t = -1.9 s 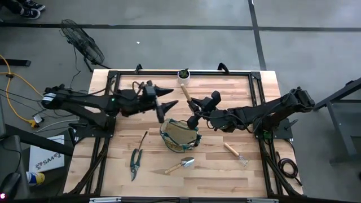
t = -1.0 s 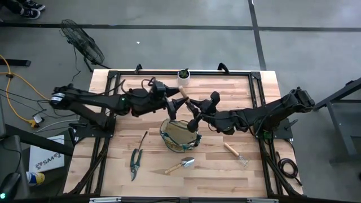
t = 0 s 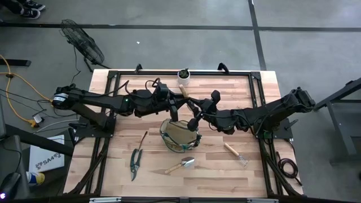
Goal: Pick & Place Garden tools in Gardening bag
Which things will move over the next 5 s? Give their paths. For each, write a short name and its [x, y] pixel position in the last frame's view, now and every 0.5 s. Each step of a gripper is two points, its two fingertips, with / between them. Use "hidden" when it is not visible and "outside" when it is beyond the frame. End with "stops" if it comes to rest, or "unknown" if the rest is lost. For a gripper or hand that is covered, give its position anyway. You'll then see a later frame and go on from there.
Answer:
slim wooden-handled garden tool: [187, 98] [186, 102] [186, 107] [187, 116] [185, 117] [184, 118] [184, 118] [184, 118] [187, 119] [194, 126] [190, 142]
robot's left gripper: [188, 96]/[189, 98] [189, 98]/[190, 100] [189, 103]/[189, 105] [188, 113]/[188, 116] [188, 118]/[187, 121] [187, 120]/[187, 123] [187, 120]/[187, 123] [187, 120]/[187, 123] [186, 121]/[186, 125] [172, 117]/[172, 121] [158, 120]/[157, 123]
robot's right gripper: [186, 100]/[187, 99] [184, 105]/[187, 102] [184, 118]/[189, 109] [193, 118]/[196, 108] [186, 117]/[187, 106] [182, 118]/[182, 108] [181, 117]/[180, 111] [180, 116]/[180, 114] [184, 116]/[184, 113] [191, 124]/[191, 122] [187, 143]/[188, 141]

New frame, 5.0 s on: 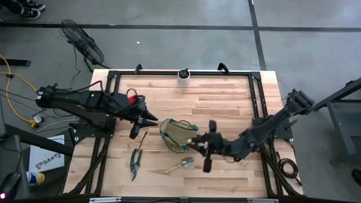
slim wooden-handled garden tool: [190, 142] [178, 155] [173, 148] stops
robot's left gripper: [158, 120]/[157, 123] [148, 131]/[147, 135] [145, 134]/[144, 137] [146, 130]/[145, 134] [146, 129]/[146, 133] [146, 129]/[146, 133] [146, 130]/[145, 133] [146, 130]/[145, 133] [146, 130]/[145, 134] [148, 135]/[147, 139] [156, 150]/[155, 153]
robot's right gripper: [187, 143]/[188, 141] [174, 158]/[175, 156] [168, 148]/[168, 145] [169, 145]/[169, 143] [171, 144]/[171, 141] [171, 144]/[171, 142] [171, 142]/[172, 136] [170, 143]/[173, 133] [174, 145]/[174, 144] [188, 140]/[188, 140] [202, 133]/[202, 133]

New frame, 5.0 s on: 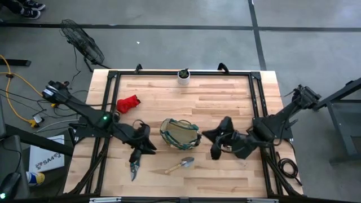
wide wooden-handled trowel: [180, 165] [180, 165] [180, 165] [180, 165] [180, 165] [180, 166] [181, 168] [181, 171] [182, 163] [184, 141] [184, 122]
robot's left gripper: [156, 150]/[155, 153] [161, 145]/[161, 148] [160, 146]/[160, 149] [159, 146]/[159, 150] [159, 146]/[159, 150] [159, 146]/[159, 150] [159, 146]/[159, 150] [159, 146]/[159, 150] [162, 147]/[161, 150] [166, 143]/[164, 146] [165, 117]/[165, 122]
robot's right gripper: [202, 133]/[202, 133] [194, 169]/[194, 169] [185, 174]/[184, 167] [181, 169]/[179, 162] [182, 169]/[180, 162] [182, 169]/[180, 163] [182, 168]/[181, 167] [184, 174]/[183, 173] [184, 167]/[183, 165] [185, 144]/[185, 142] [186, 123]/[187, 121]

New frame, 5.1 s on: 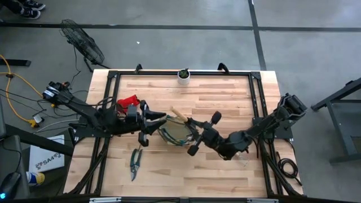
wide wooden-handled trowel: [184, 118] [184, 116] [183, 114] [183, 114] [183, 115] [183, 115] [183, 115] [183, 116] [176, 117] [168, 117] [163, 121]
robot's left gripper: [166, 114]/[166, 120] [174, 101]/[176, 113] [173, 98]/[175, 109] [175, 102]/[176, 110] [176, 103]/[177, 109] [177, 104]/[178, 109] [177, 105]/[178, 108] [178, 106]/[178, 108] [175, 105]/[176, 107] [164, 105]/[164, 108] [160, 114]/[160, 116]
robot's right gripper: [185, 120]/[187, 119] [185, 116]/[186, 115] [185, 117]/[186, 115] [185, 117]/[186, 115] [185, 117]/[186, 116] [185, 117]/[186, 116] [184, 117]/[186, 116] [183, 122]/[187, 118] [187, 131]/[195, 121] [198, 135]/[205, 126] [188, 143]/[192, 134]

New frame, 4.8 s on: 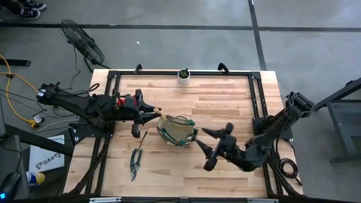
wide wooden-handled trowel: [164, 118] [161, 125] [157, 130] [157, 144] [160, 150] [161, 149] [161, 149] [161, 147] [161, 145] [161, 143] [164, 141]
robot's left gripper: [161, 110]/[161, 113] [159, 121]/[159, 124] [157, 128]/[156, 131] [155, 144]/[153, 146] [159, 155]/[156, 157] [160, 155]/[158, 156] [161, 154]/[158, 156] [159, 154]/[156, 155] [162, 148]/[160, 149] [160, 147]/[158, 148] [163, 147]/[161, 148]
robot's right gripper: [196, 138]/[202, 128] [187, 138]/[191, 129] [197, 137]/[200, 129] [203, 140]/[203, 132] [206, 137]/[206, 129] stops

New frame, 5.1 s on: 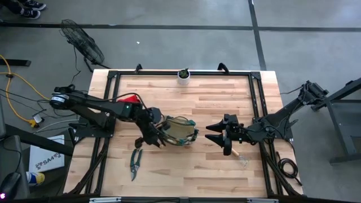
slim wooden-handled garden tool: [171, 142] [172, 142] [172, 141] [172, 141] [174, 139] [176, 137] [178, 136] stops
wide wooden-handled trowel: [164, 140] [164, 138] [165, 137] [165, 137] [167, 134] [168, 132] [170, 129] [172, 128] stops
khaki and green gardening bag: [179, 130] [179, 130] [178, 130] [178, 130] [180, 127] [182, 126] [185, 124] stops
robot's left gripper: [164, 146]/[162, 147] [169, 141]/[164, 145] [169, 136]/[164, 140] [167, 137]/[163, 141] [166, 137]/[164, 139] [168, 131]/[167, 133] [171, 128]/[169, 130] [173, 126]/[171, 129] [175, 122]/[172, 127] [167, 115]/[166, 119] [151, 121]/[151, 121]

